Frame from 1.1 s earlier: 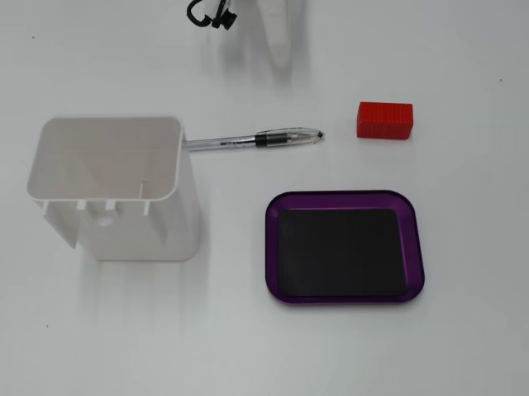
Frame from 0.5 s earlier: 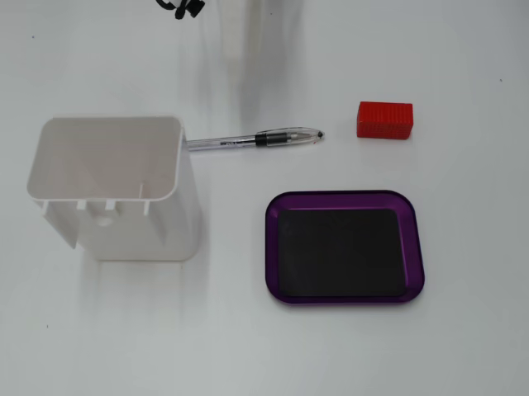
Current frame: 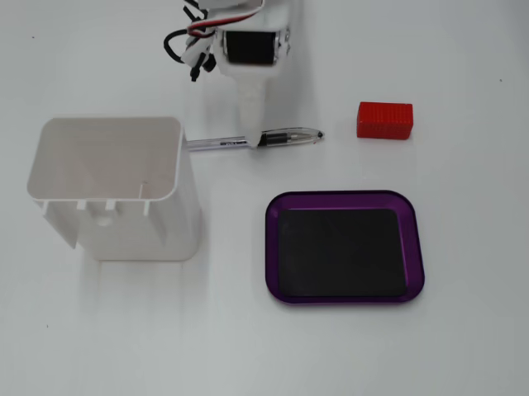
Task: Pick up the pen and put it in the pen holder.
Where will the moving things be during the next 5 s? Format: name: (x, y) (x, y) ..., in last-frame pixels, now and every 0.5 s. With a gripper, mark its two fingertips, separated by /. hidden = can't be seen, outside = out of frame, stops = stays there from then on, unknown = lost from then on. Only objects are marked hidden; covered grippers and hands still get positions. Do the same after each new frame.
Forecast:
clear pen with black grip: (236, 143) (235, 143) (235, 146) (235, 147) hidden hidden hidden hidden hidden (149, 176) (152, 155)
white robot gripper: (253, 146)/(253, 116) (256, 182)/(252, 139) (239, 185)/(235, 146) (236, 167)/(234, 151) outside outside outside outside outside (122, 181)/(152, 177) outside

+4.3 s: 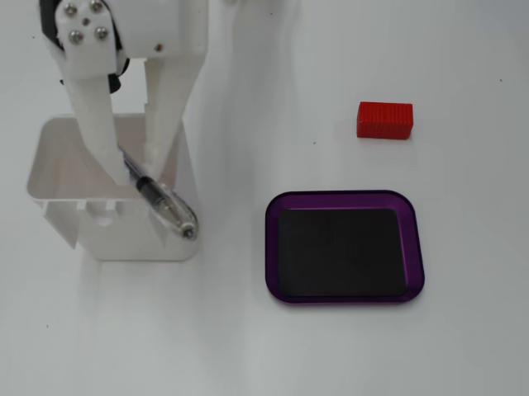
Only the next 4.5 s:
clear pen with black grip: (148, 184) (151, 163) (153, 143) (155, 134) stops
white robot gripper: (122, 181)/(152, 177) outside outside outside outside (272, 47)/(272, 41) (276, 60)/(275, 54) stops

